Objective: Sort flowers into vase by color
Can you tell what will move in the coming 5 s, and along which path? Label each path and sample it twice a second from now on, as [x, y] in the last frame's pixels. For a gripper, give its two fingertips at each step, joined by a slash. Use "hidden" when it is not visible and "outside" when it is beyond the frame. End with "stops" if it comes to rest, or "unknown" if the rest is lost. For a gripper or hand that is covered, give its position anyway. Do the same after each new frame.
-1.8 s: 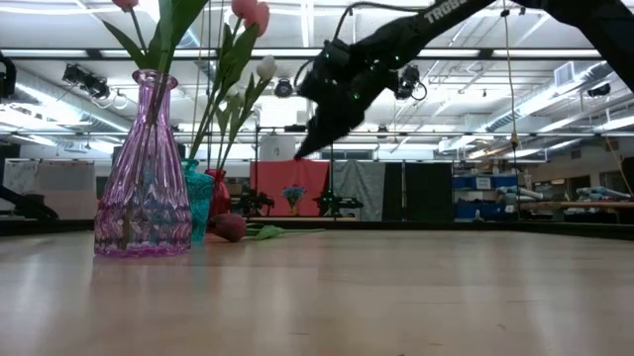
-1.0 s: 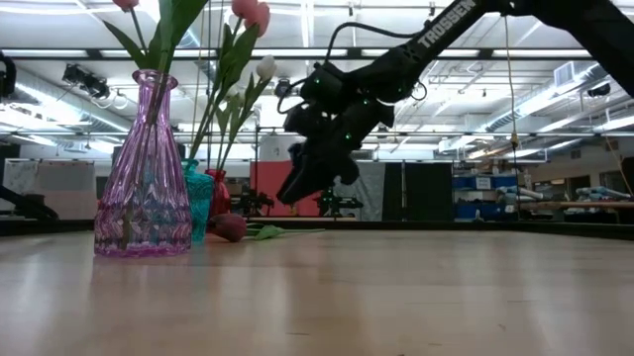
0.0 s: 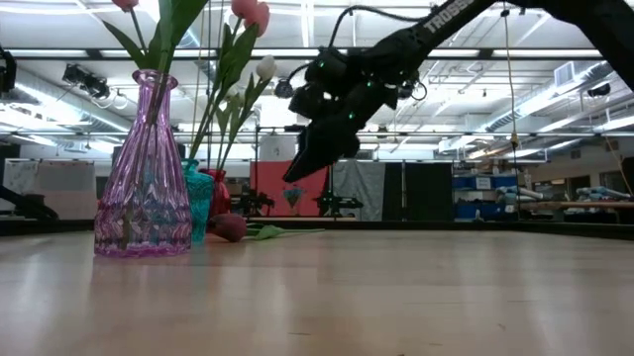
robot's right gripper: [286, 179]/[283, 179] [285, 210]/[280, 208] [292, 218]/[291, 218] [282, 194]/[283, 193] [273, 219]/[271, 214] [295, 236]/[289, 230] [288, 241]/[283, 235] [284, 235]/[284, 235] [304, 174]/[304, 174] [327, 116]/[327, 116] [344, 131]/[344, 131]

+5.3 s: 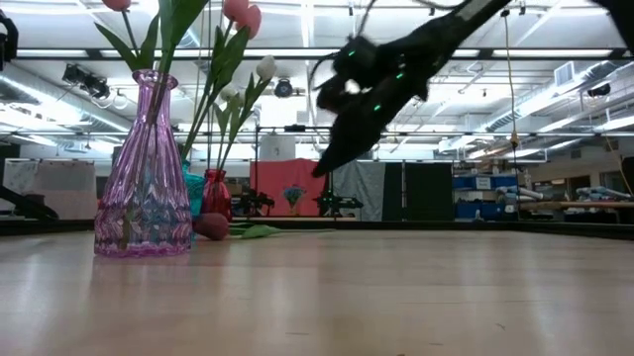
dark purple tulip: [243, 229] [243, 229] [248, 229] [272, 222] [277, 212] [312, 231] [312, 231] [313, 212] [320, 115] [325, 12] hidden
teal glass vase: [178, 201] [178, 201] [176, 201] [148, 200] stops
robot's right gripper: [313, 171]/[313, 172] [273, 219]/[272, 218] [285, 239]/[284, 237] [318, 220]/[318, 220] [322, 160]/[322, 160] [349, 193]/[349, 194] [343, 237]/[341, 236] [349, 246]/[349, 246] [347, 155]/[347, 155] outside outside

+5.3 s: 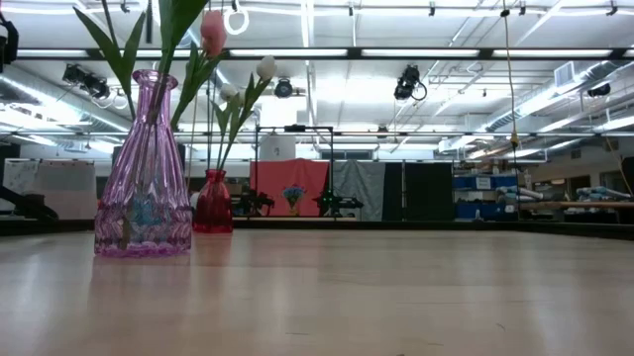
dark purple tulip: hidden [161, 28] [163, 47] stops
purple glass vase: [146, 178] [151, 178] [164, 178] [168, 179] stops
robot's left gripper: outside outside outside outside outside outside outside outside outside outside [15, 4]/outside
robot's right gripper: outside outside outside outside outside outside outside outside outside [494, 7]/[482, 34] [501, 39]/[488, 62]

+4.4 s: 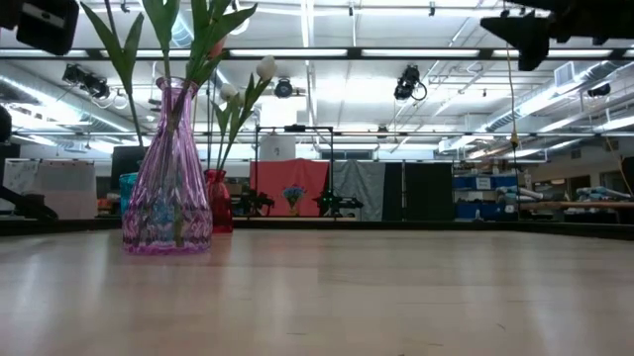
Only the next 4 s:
robot's left gripper: outside outside [38, 24]/outside [109, 57]/[84, 44] [146, 78]/[138, 73] [152, 83]/[145, 78] stops
robot's right gripper: outside/[479, 22] [502, 27]/[490, 50] [498, 52]/[485, 75] [480, 84]/[473, 103] [469, 93]/[464, 109] [467, 112]/[471, 128] stops

